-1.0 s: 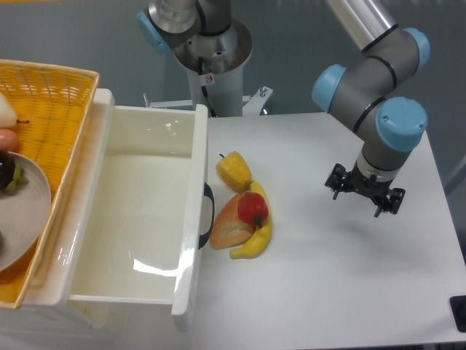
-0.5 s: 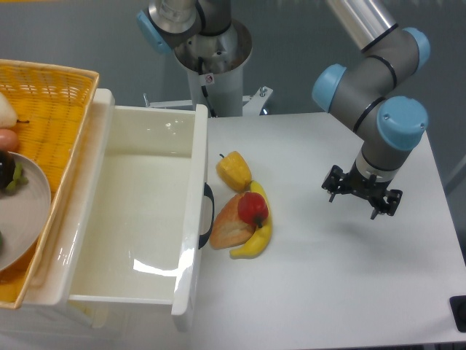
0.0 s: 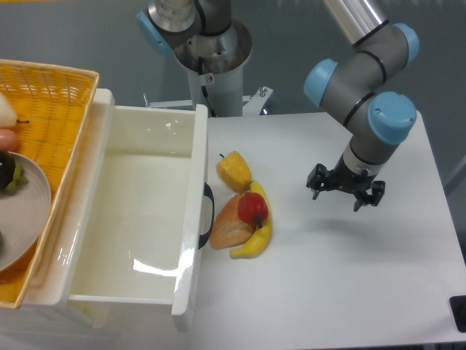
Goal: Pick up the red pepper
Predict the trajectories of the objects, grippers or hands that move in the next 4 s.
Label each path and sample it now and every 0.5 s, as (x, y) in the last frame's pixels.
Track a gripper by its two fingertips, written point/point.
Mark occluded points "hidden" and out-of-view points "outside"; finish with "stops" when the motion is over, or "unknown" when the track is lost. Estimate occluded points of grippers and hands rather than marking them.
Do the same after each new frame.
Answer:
red pepper: (253, 209) (253, 209) (253, 209) (253, 209) (253, 209) (253, 209) (253, 209) (254, 210) (264, 206)
gripper: (354, 206)/(316, 195) (324, 205)/(288, 202) (297, 205)/(264, 201) (283, 206)/(250, 201) (280, 208)/(248, 203) (272, 212)/(240, 206) (267, 213)/(241, 208) (256, 211)/(254, 211) (267, 208)/(267, 208)

